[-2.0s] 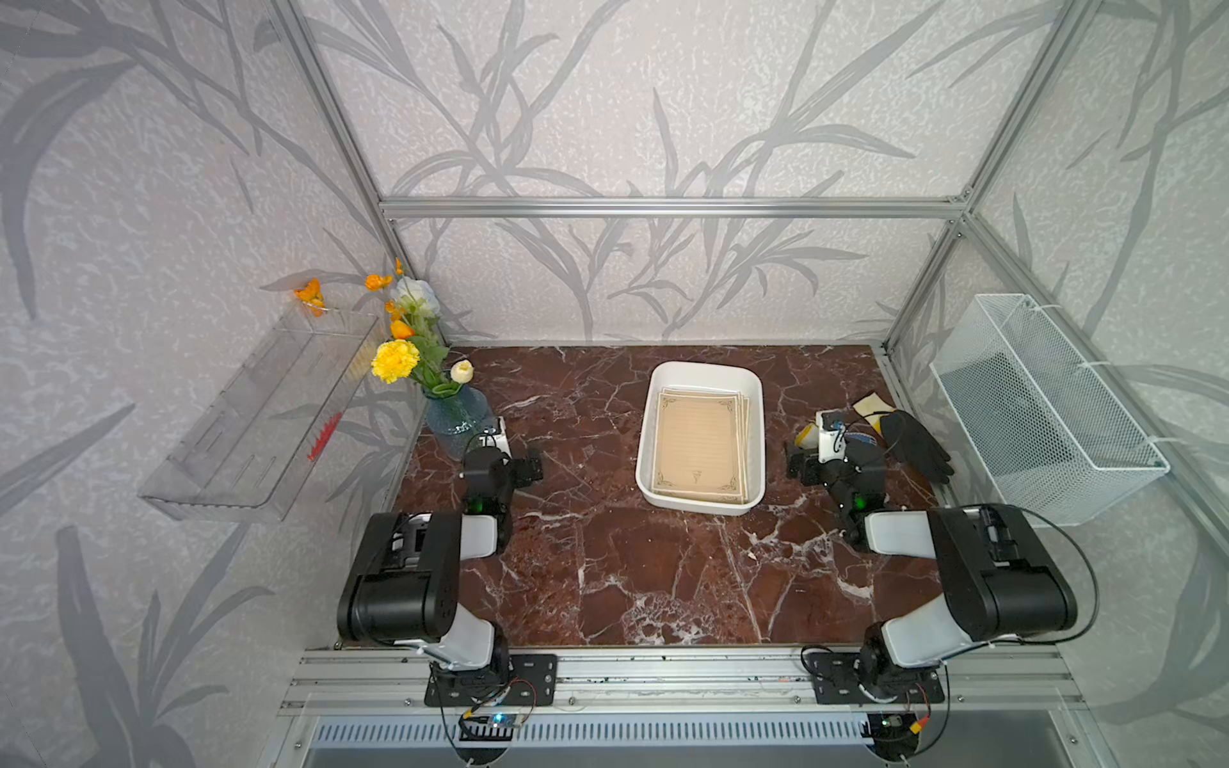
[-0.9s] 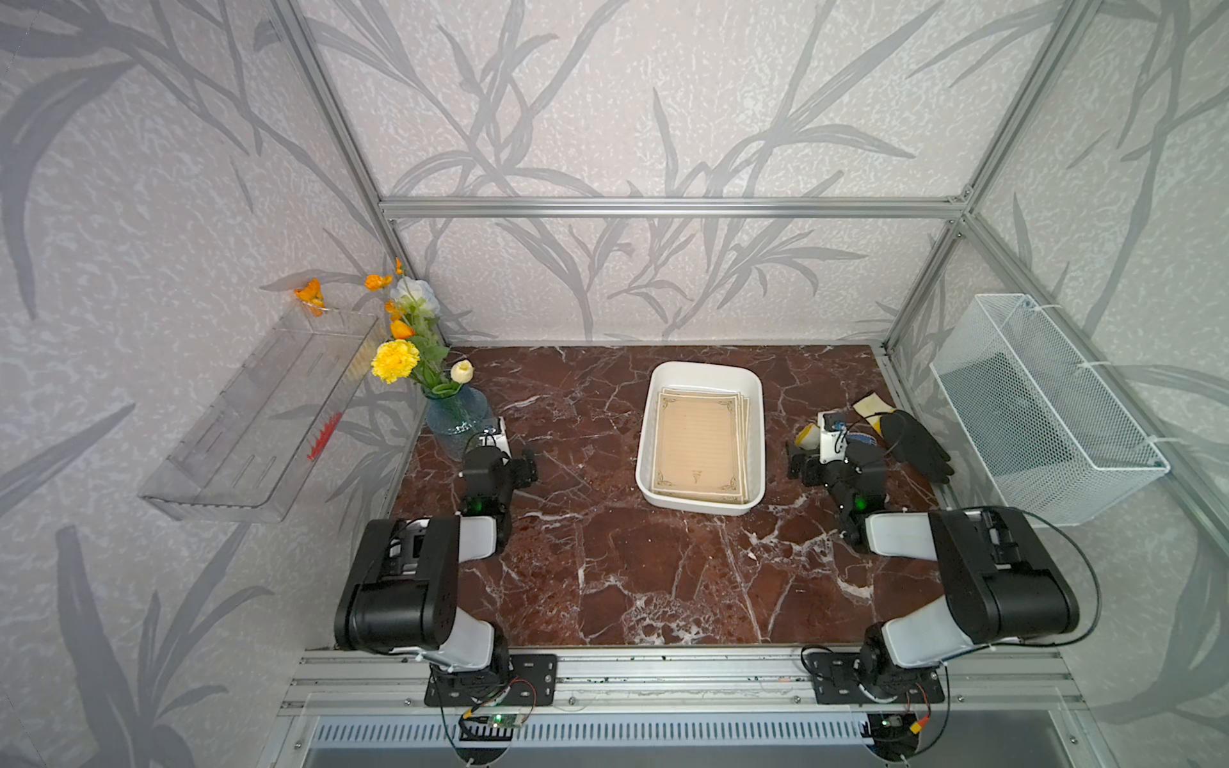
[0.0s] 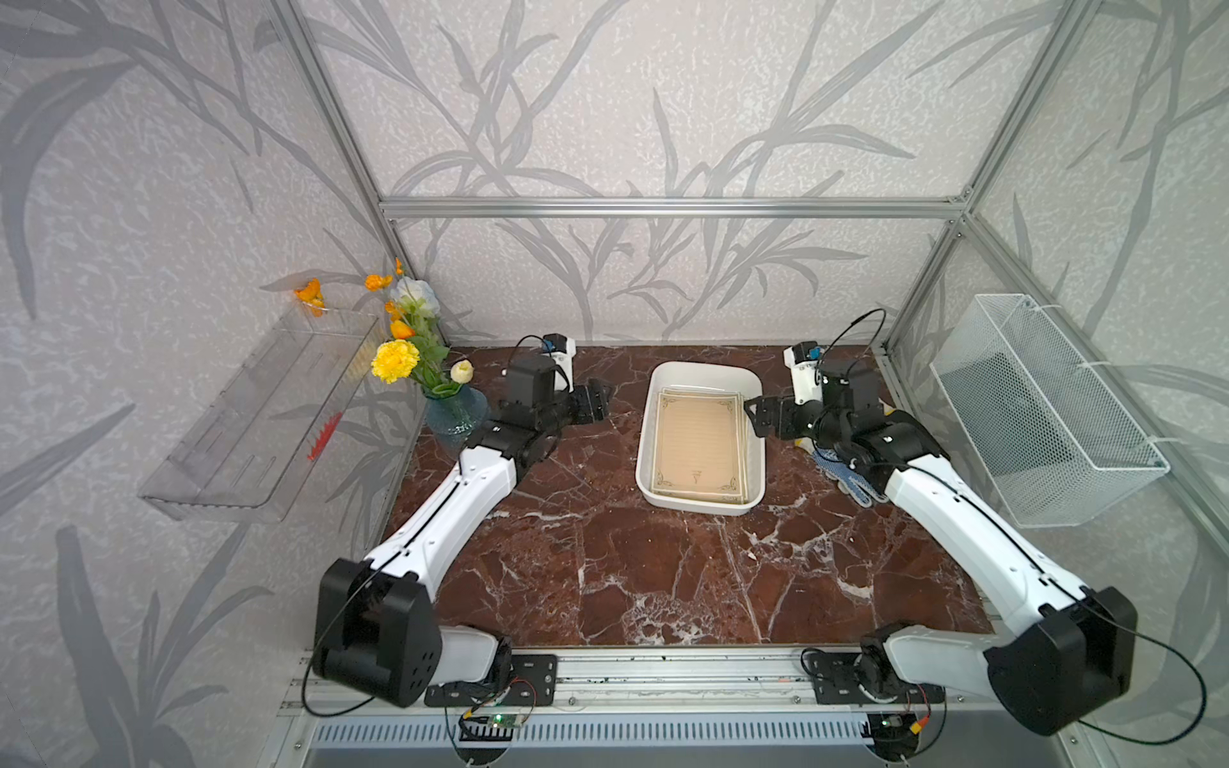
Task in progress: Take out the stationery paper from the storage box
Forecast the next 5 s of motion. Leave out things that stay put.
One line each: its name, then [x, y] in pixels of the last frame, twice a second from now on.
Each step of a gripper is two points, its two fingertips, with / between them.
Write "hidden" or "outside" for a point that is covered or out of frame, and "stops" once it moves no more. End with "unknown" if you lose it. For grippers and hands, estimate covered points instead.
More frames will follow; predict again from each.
robot's left gripper: [581, 391]/[613, 388] [615, 413]/[641, 409] [634, 423]/[654, 420] [643, 430]/[653, 428] [640, 432]/[649, 430] [642, 438]/[647, 437] stops
robot's right gripper: [747, 404]/[792, 400] [733, 424]/[765, 424] [724, 425]/[751, 426] [719, 430]/[747, 431] [721, 425]/[749, 426] [718, 425]/[746, 428] [719, 429]/[745, 431] [722, 430]/[748, 432] [720, 431]/[747, 432] stops

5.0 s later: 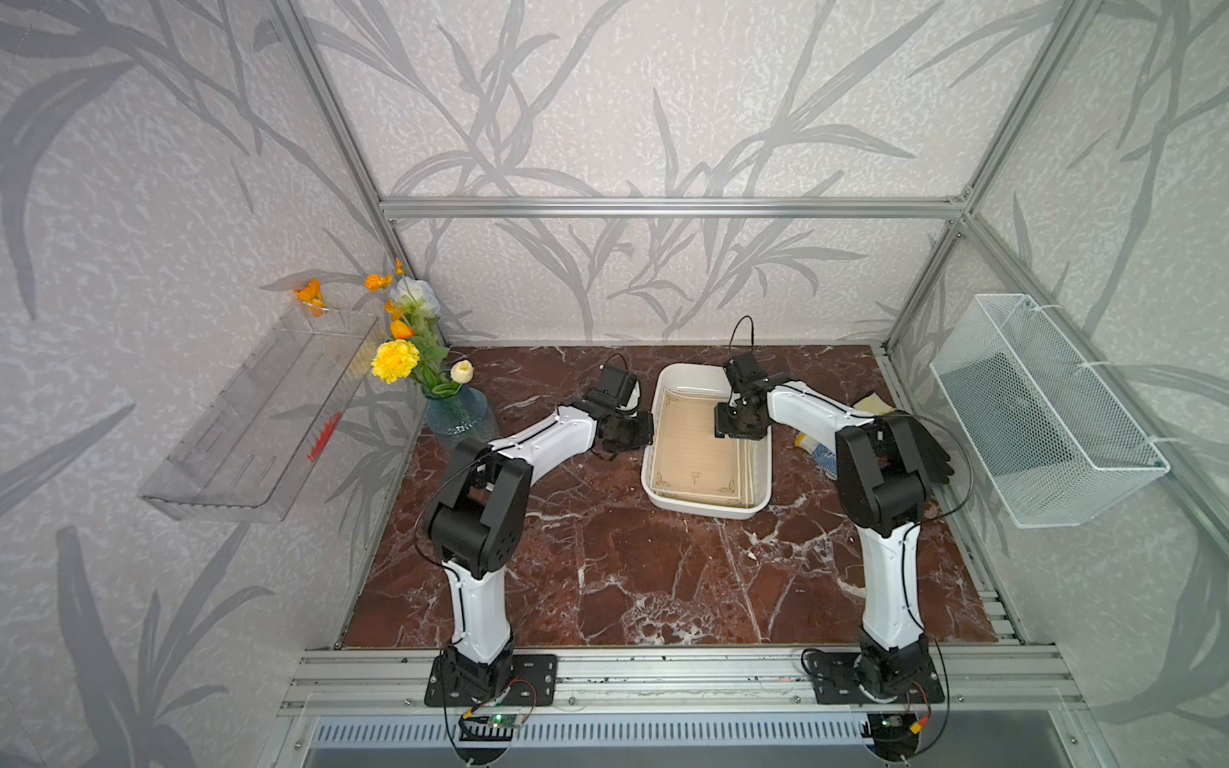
beige stationery paper sheet: [699, 445] [695, 445] [692, 445] [691, 445] [691, 445] [690, 445] [689, 445] [690, 445] [701, 439] [722, 412] [733, 364]
robot's left gripper: [649, 440]/[651, 440] [649, 440]/[651, 440] [649, 440]/[651, 440] [649, 440]/[651, 440] [649, 440]/[652, 440] [651, 442]/[654, 441] [651, 442]/[654, 441] [651, 442]/[654, 442] [644, 442]/[655, 441] [644, 396]/[658, 396] [663, 356]/[681, 361]
robot's right gripper: [716, 431]/[739, 433] [716, 426]/[733, 428] [714, 425]/[725, 427] [713, 425]/[723, 427] [715, 424]/[728, 427] [714, 424]/[719, 426] [712, 434]/[720, 438] [716, 435]/[717, 435] [729, 417]/[729, 417] [738, 393]/[740, 392] [769, 351]/[770, 350]

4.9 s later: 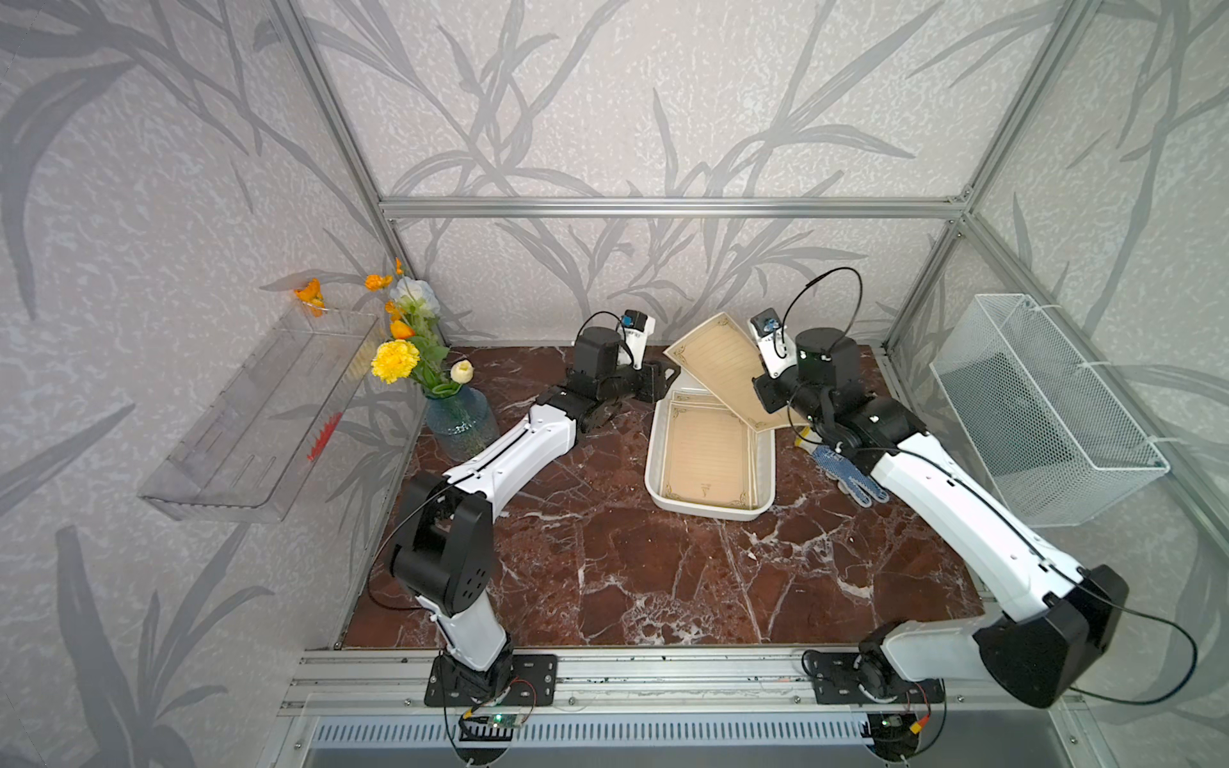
beige stationery paper sheet: [730, 371] [739, 346] [727, 349] [722, 348] [720, 345] [718, 353] [687, 360] [617, 365] [588, 402] [588, 435] [591, 443]
robot's left gripper: [657, 365]/[676, 369] [670, 345]/[682, 356] [679, 341]/[683, 356] [683, 359]/[683, 372] [687, 364]/[687, 371] [685, 370]/[685, 371] [642, 360]/[642, 361] [596, 366]/[596, 366] [578, 399]/[578, 399] [576, 428]/[576, 427] [578, 436]/[579, 436]
robot's right gripper: [761, 358]/[762, 357] [777, 341]/[778, 340] [780, 343]/[781, 343] [791, 338]/[791, 337] [791, 339]/[792, 338] [788, 345]/[789, 344] [777, 375]/[799, 333] [749, 368]/[767, 340] [711, 376]/[729, 358] stops

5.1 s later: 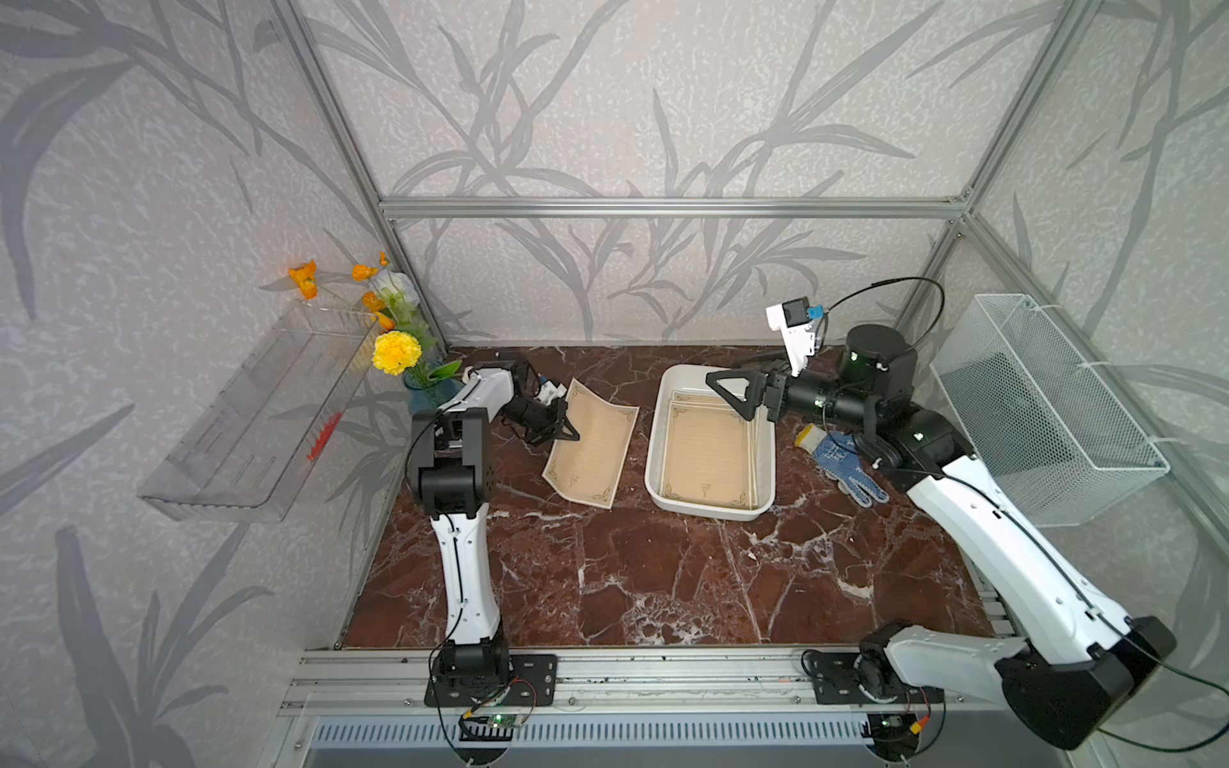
robot's left gripper: [579, 438]/[580, 438] [570, 443]/[573, 442] [565, 444]/[571, 441] [557, 442]/[565, 439] [546, 443]/[560, 440] [541, 426]/[561, 424] [545, 385]/[566, 384] [607, 369]/[634, 376] [634, 396]/[657, 397] [633, 422]/[657, 423] [635, 431]/[658, 431]
robot's right gripper: [707, 377]/[730, 365] [712, 379]/[736, 366] [712, 379]/[737, 366] [714, 381]/[739, 369] [718, 383]/[744, 370] [713, 382]/[740, 371] [711, 384]/[743, 371] [740, 393]/[774, 386] [739, 424]/[768, 422] [734, 445]/[765, 446] [723, 470]/[750, 472]

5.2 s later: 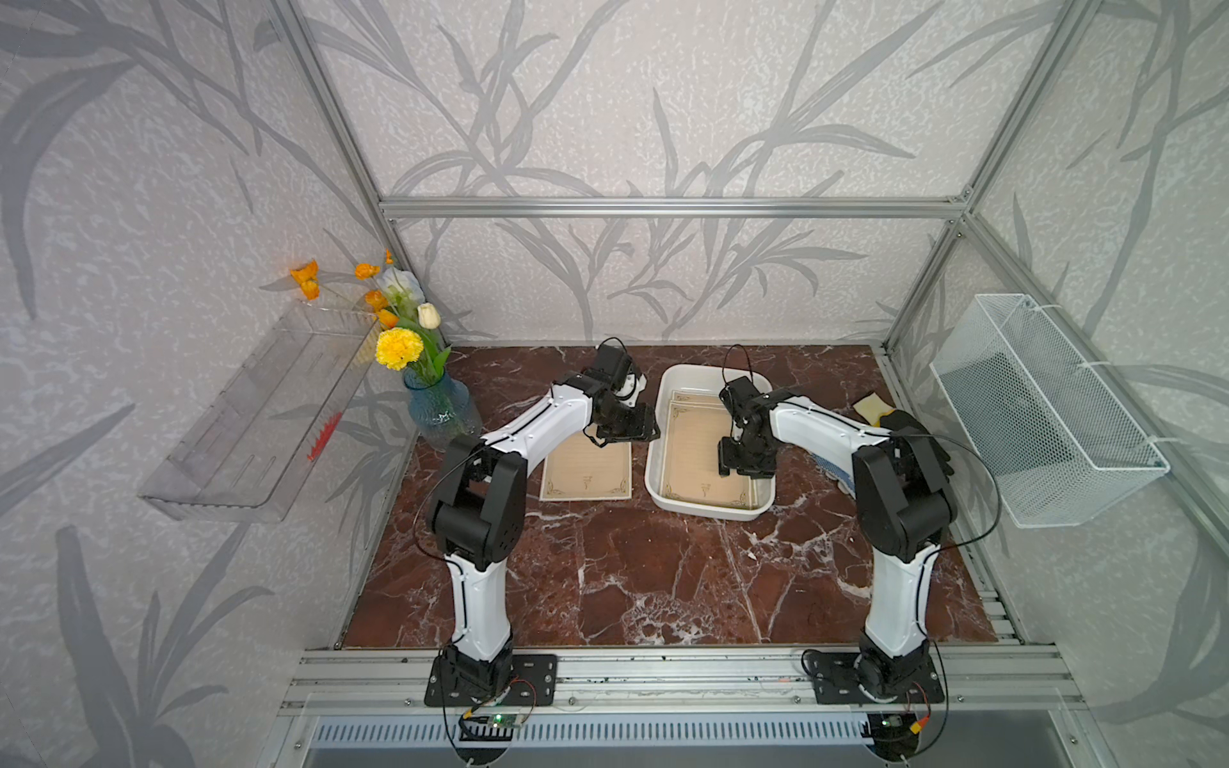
robot's right gripper: [722, 475]/[750, 477] [708, 467]/[735, 470] [701, 450]/[730, 453] [699, 451]/[729, 454] [694, 449]/[726, 452] [708, 416]/[746, 418] [712, 428]/[746, 427] [710, 409]/[746, 407] [710, 415]/[744, 412] stops

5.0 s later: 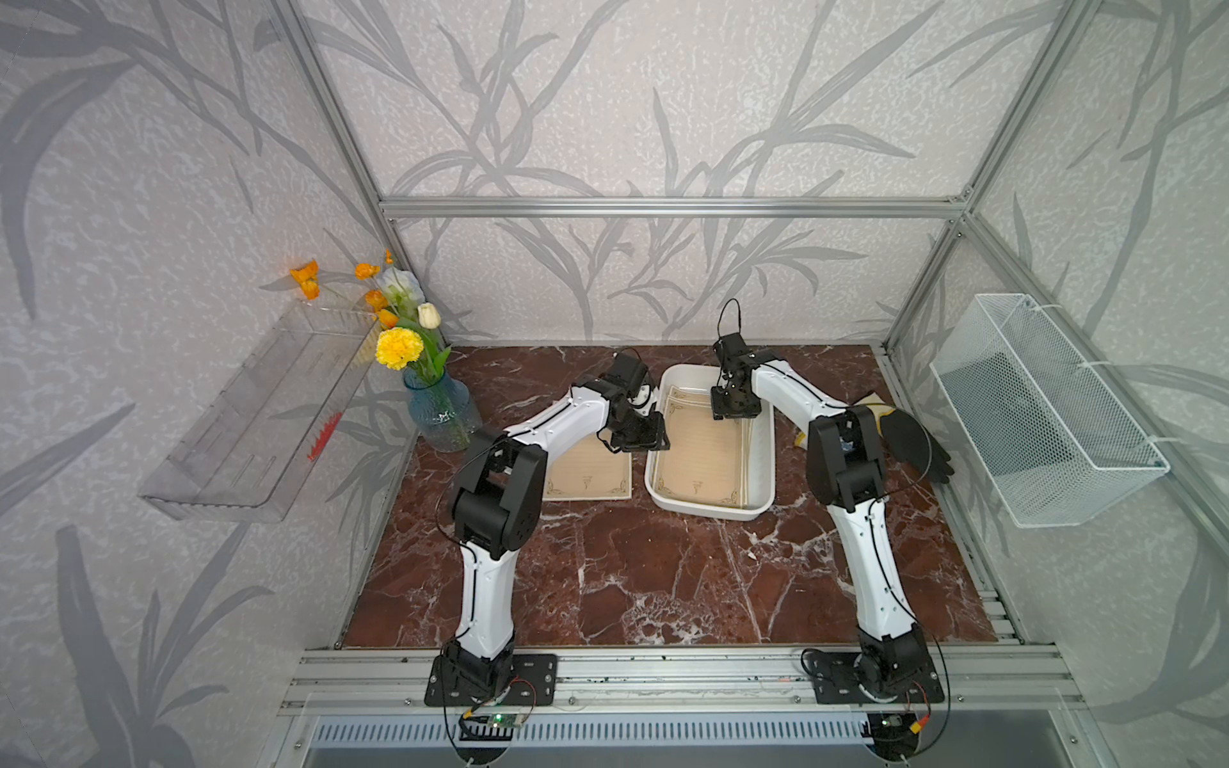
robot's right gripper: [716, 418]/[737, 417] [723, 418]/[729, 417] [724, 418]/[725, 418] [715, 417]/[728, 416] [713, 428]/[744, 426] [710, 433]/[742, 432] [719, 433]/[736, 433] [722, 434]/[729, 434] [714, 434]/[715, 434] [698, 435]/[720, 433] [672, 442]/[714, 437]

